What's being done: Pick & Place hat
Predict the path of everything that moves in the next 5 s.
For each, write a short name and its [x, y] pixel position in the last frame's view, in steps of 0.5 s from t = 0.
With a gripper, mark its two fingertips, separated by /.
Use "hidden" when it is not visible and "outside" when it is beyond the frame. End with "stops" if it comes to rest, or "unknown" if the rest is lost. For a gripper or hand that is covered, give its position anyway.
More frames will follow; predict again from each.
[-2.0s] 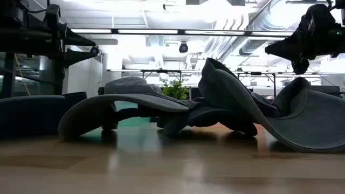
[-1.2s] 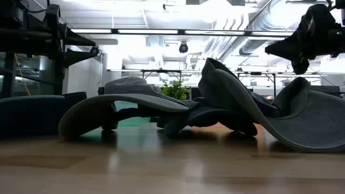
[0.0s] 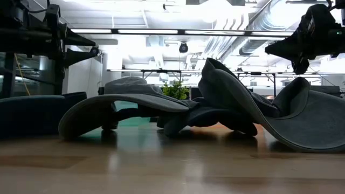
robot's right gripper: [266, 50]/[266, 50] [266, 50]/[266, 50] [266, 50]/[266, 50] [266, 50]/[266, 50] [266, 50]/[266, 50] [266, 50]/[266, 50] [266, 50]/[266, 50] [266, 50]/[266, 50] [266, 50]/[266, 50] [266, 49]/[266, 49] [272, 32]/[271, 32]

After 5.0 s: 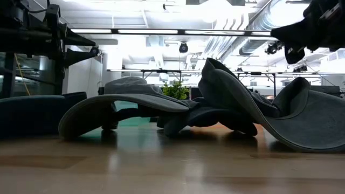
robot's right gripper: [272, 32]/[271, 32] [274, 22]/[270, 26] [278, 29]/[271, 34] [301, 46]/[285, 48] [320, 74]/[287, 71] [311, 90]/[280, 81] [314, 102]/[278, 92] [306, 101]/[273, 90] [303, 102]/[272, 93] [304, 102]/[281, 97] [298, 100]/[296, 100]

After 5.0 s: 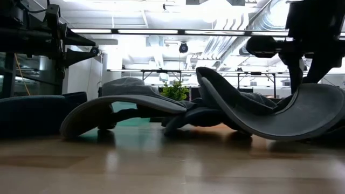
gray baseball cap: [272, 106] [271, 96] [254, 51] [250, 53] [240, 59] [236, 61] [231, 67] [222, 82] [221, 92] [221, 102] [222, 107]
robot's right gripper: [298, 100]/[296, 100] [302, 88]/[301, 87] [288, 41]/[287, 41] [277, 41]/[277, 41] [263, 43]/[262, 43] [259, 35]/[259, 35] [251, 56]/[251, 56] [240, 73]/[240, 72] [239, 79]/[239, 79] [241, 92]/[240, 91] [242, 93]/[238, 90]

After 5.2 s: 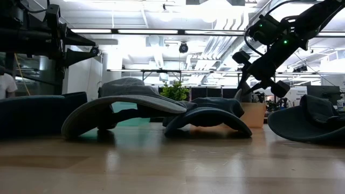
gray baseball cap: [223, 108] [223, 107] [223, 107] [223, 107] [223, 107] [223, 107] [222, 107] [219, 104] [217, 103] [216, 104] [215, 106]
robot's right gripper: [243, 94]/[238, 89] [240, 90]/[233, 84] [239, 86]/[234, 79] [246, 93]/[239, 87] [242, 92]/[235, 85] [234, 98]/[227, 91] [236, 104]/[231, 98] [234, 99]/[233, 99] [234, 96]/[234, 96] [233, 98]/[233, 98] [234, 99]/[232, 97]

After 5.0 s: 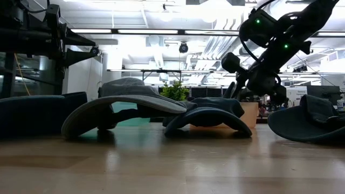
robot's left gripper: [94, 56]/[95, 46] [94, 56]/[95, 46] [94, 56]/[95, 46] [94, 56]/[95, 46] [94, 56]/[95, 46] [94, 56]/[95, 46] [94, 56]/[95, 46] [94, 56]/[95, 46] [94, 49]/[94, 40] [99, 32]/[95, 21] [108, 18]/[102, 5]
robot's right gripper: [234, 99]/[232, 97] [234, 98]/[228, 94] [238, 93]/[229, 86] [244, 76]/[237, 67] [249, 52]/[247, 41] [249, 24]/[252, 18] outside/[254, 3] outside/[255, 4] [258, 2]/[255, 8] [254, 6]/[252, 11] [254, 16]/[254, 20]

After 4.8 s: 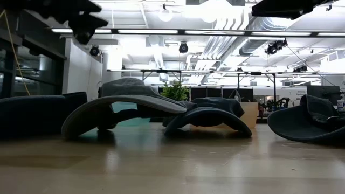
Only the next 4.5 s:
dark navy baseball cap: [208, 115] [208, 115] [208, 115] [208, 115] [208, 115] [208, 115] [208, 115] [208, 115] [209, 115] [215, 116]
robot's left gripper: [108, 20]/[102, 7] [109, 10]/[103, 0] [120, 12]/[113, 6] [124, 36]/[115, 36] [116, 64]/[105, 74] [109, 90]/[93, 107] [129, 79]/[111, 111] [135, 96]/[123, 123] [130, 101]/[120, 121] [125, 99]/[124, 100]
robot's right gripper: [253, 10]/[253, 14] [255, 18]/[254, 21] [256, 16]/[254, 20] [257, 16]/[254, 20] [257, 17]/[254, 21] [258, 20]/[255, 23] stops

